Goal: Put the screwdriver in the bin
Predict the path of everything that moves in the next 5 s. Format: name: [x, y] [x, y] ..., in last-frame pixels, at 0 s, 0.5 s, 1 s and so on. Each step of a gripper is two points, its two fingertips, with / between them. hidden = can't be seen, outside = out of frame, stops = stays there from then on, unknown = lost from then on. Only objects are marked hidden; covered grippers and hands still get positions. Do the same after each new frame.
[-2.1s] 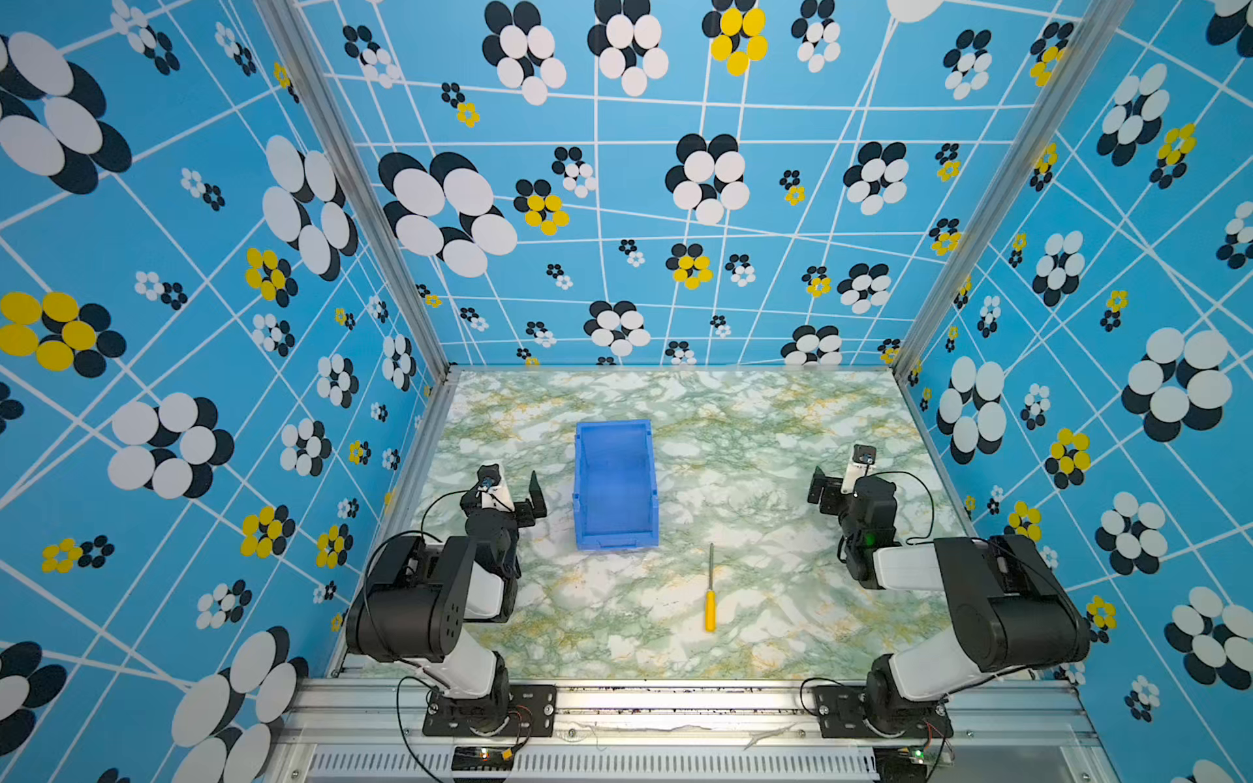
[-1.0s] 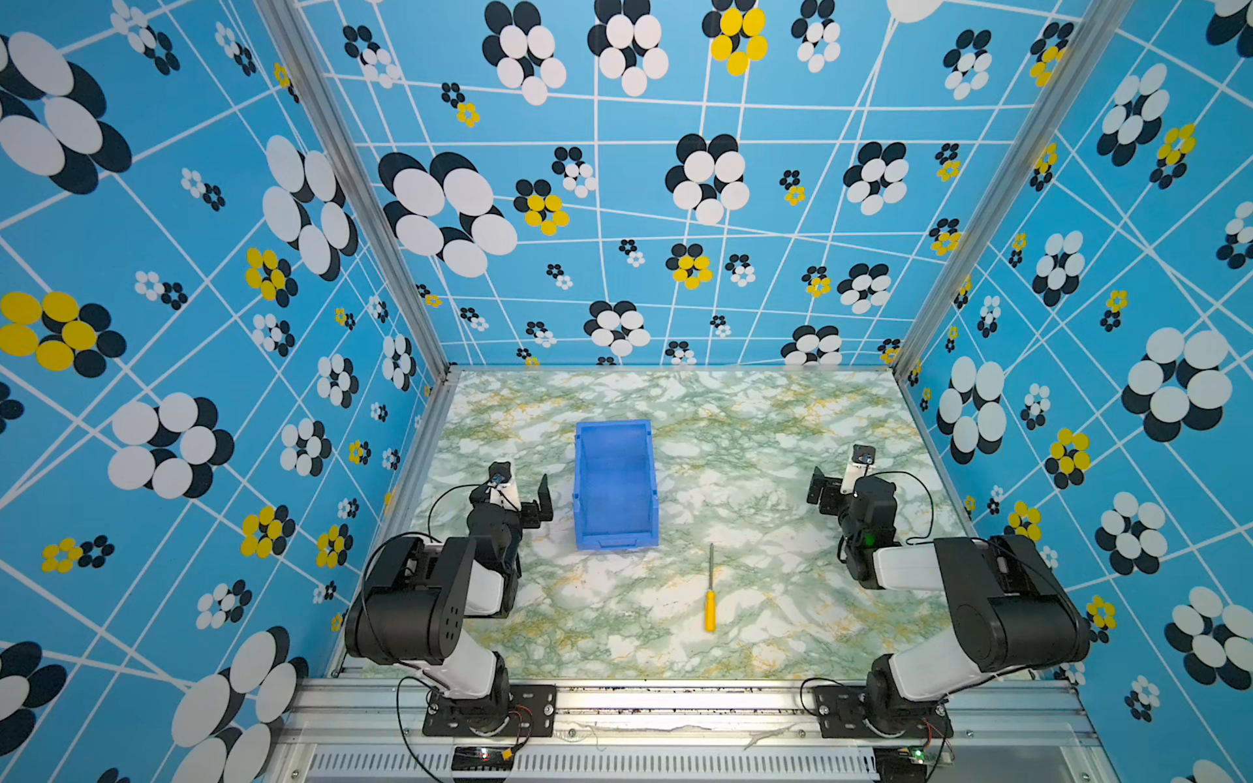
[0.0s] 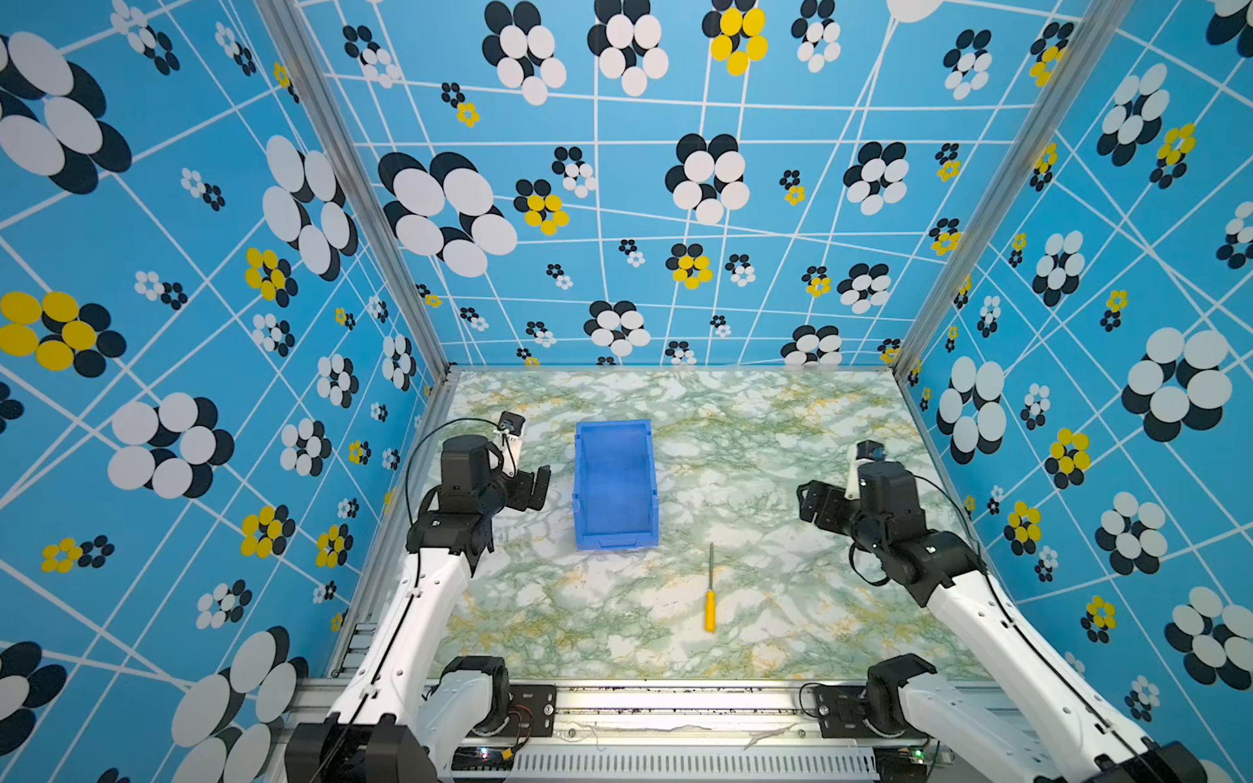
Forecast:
left gripper: [493, 466]/[548, 466] [497, 460]/[554, 462] [513, 464]/[566, 480] [527, 477]/[576, 495] [542, 490]/[587, 511] [553, 500]/[596, 524] [558, 505]/[599, 530] [555, 506]/[597, 531] [546, 514]/[586, 541] [535, 506]/[577, 530] [532, 497]/[575, 519]
right gripper: [801, 487]/[852, 489] [730, 560]/[769, 556] [693, 595]/[730, 593] [695, 602]/[729, 600] [698, 609]/[727, 607] [702, 613]/[723, 611] [706, 610]/[720, 608] [711, 586]/[725, 584] [676, 530]/[690, 528] [627, 500]/[641, 498] [604, 498]/[617, 496]

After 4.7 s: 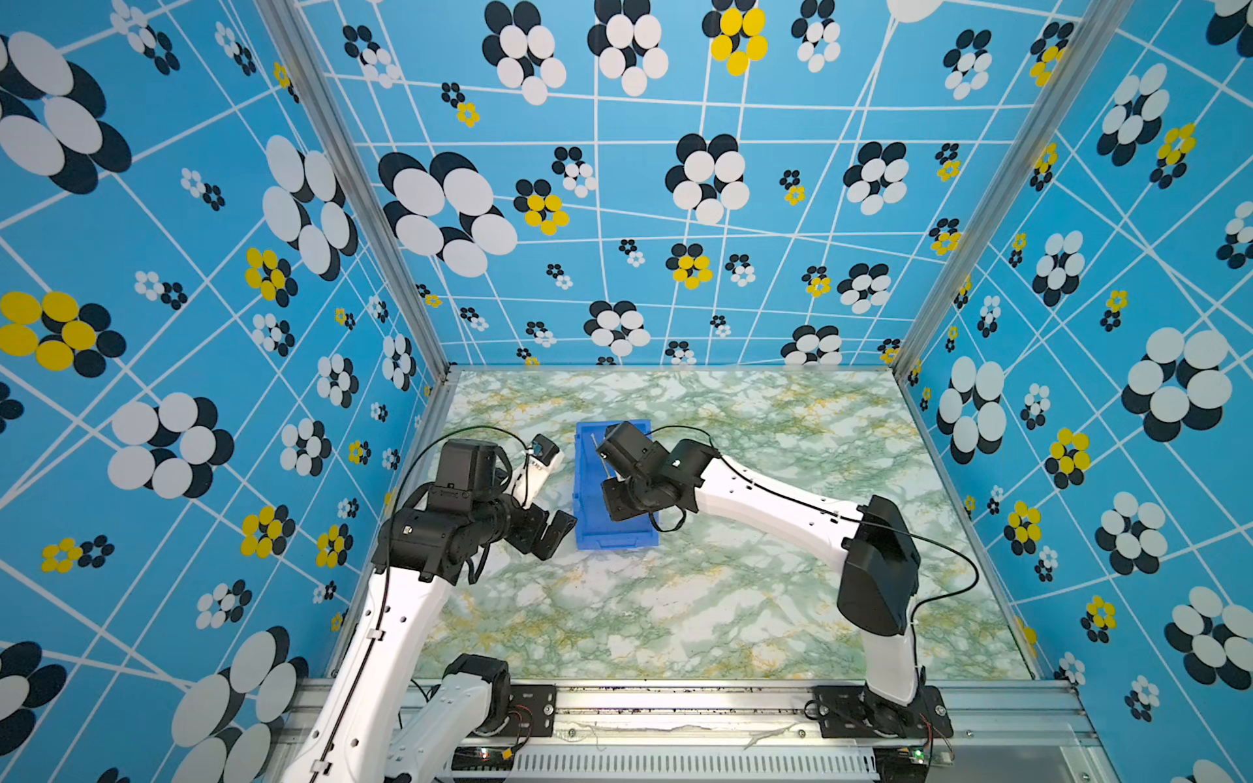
left gripper: [531, 497]/[574, 519] [533, 497]/[576, 519] [535, 497]/[578, 519] [535, 497]/[578, 519] [535, 497]/[578, 519] [535, 495]/[578, 517] [535, 499]/[579, 520] [520, 487]/[568, 499] [501, 472]/[554, 472] [466, 497]/[513, 483] [470, 484]/[525, 472]
right gripper: [609, 495]/[623, 493] [600, 500]/[614, 498] [594, 504]/[608, 502] [592, 507]/[610, 504] [589, 509]/[617, 505] [587, 499]/[617, 493] [612, 481]/[641, 475] [656, 486]/[688, 480] [705, 497]/[740, 491] [789, 483]/[832, 491] [801, 472]/[850, 478]

